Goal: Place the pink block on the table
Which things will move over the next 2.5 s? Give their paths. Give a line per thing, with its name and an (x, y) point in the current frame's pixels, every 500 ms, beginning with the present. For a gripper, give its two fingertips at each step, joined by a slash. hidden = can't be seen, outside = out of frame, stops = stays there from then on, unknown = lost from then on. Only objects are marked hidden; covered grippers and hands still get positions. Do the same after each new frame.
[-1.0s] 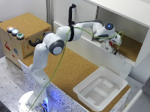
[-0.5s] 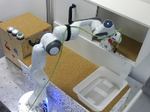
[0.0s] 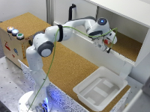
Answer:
pink block: (106, 42) (97, 46) (88, 51) (80, 55) (76, 60) (73, 64)
gripper: (109, 41)/(105, 39) (100, 42)/(97, 40) (89, 44)/(86, 43) (80, 52)/(76, 51) (75, 58)/(73, 56) (75, 63)/(72, 62)

